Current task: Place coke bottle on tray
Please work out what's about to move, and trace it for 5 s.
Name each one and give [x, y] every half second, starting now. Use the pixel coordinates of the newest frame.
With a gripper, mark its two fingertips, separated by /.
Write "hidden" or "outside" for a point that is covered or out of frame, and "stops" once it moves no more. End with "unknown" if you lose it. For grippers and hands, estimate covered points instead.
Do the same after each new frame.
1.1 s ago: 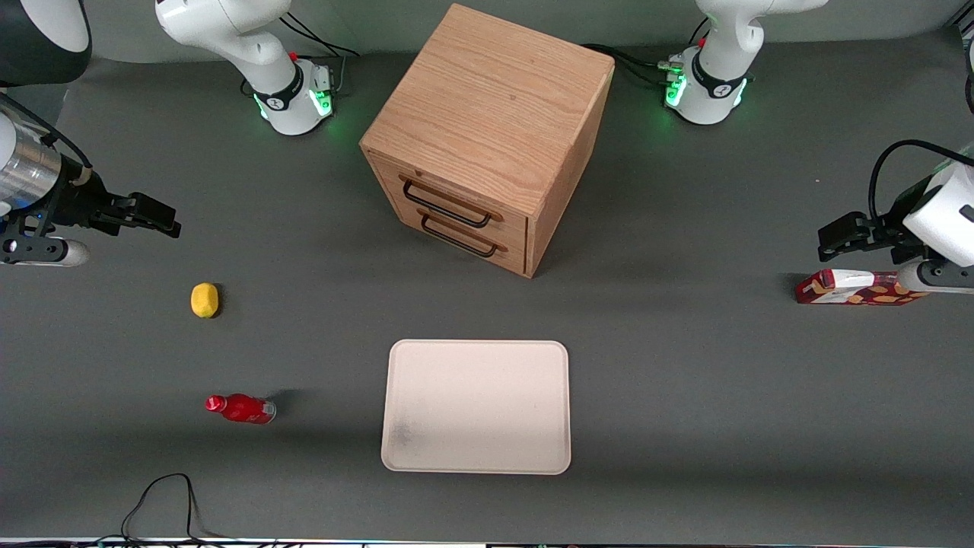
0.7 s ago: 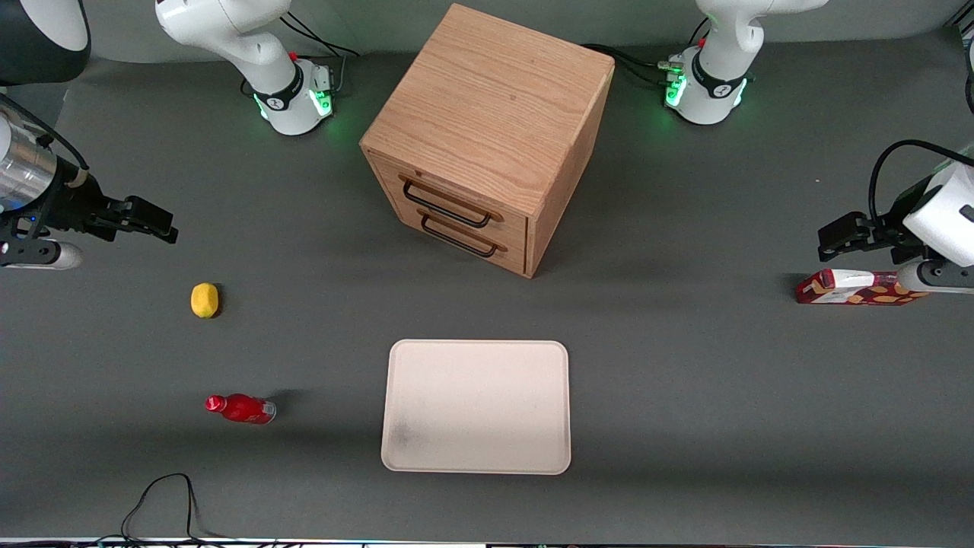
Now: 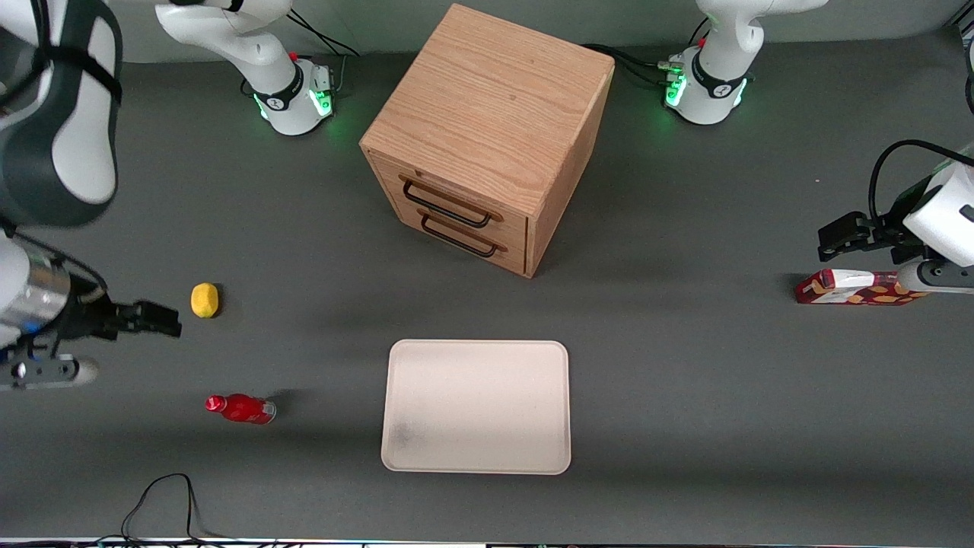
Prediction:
red coke bottle: [242, 408] [242, 408] [242, 408] [242, 408] [242, 408] [240, 408] [231, 392] [256, 382] [328, 401] [379, 425] [394, 434]
gripper: [122, 340]/[179, 337] [147, 399]/[200, 396] [165, 412]/[215, 407] [197, 417]/[242, 413] [211, 411]/[250, 408] [223, 410]/[241, 409] [203, 397]/[223, 394] [206, 378]/[228, 371] [308, 403]/[329, 394] [364, 429]/[383, 421] [374, 431]/[392, 423]

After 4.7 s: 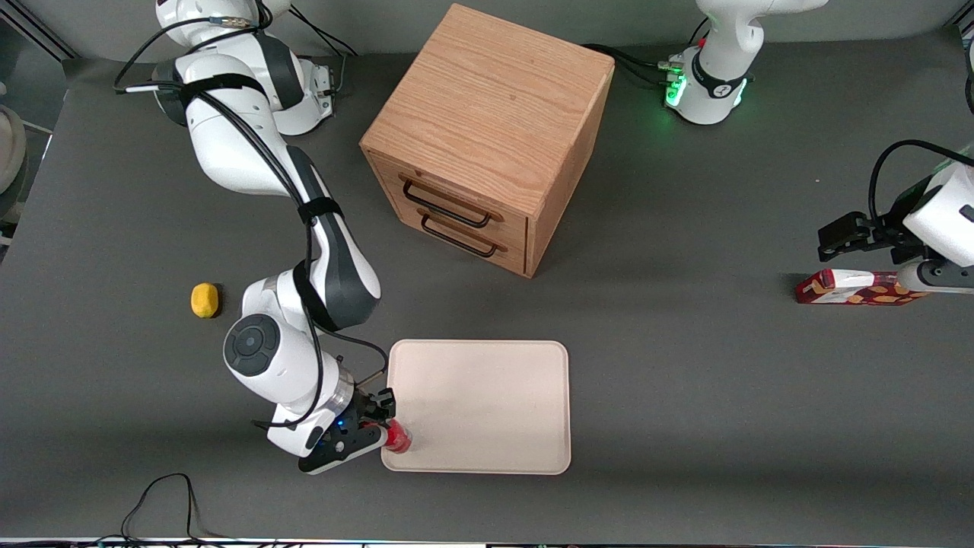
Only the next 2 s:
gripper: [370, 432]/[388, 424] [376, 430]/[395, 423] [374, 435]/[399, 426] [363, 443]/[409, 425] [309, 406]/[359, 391]

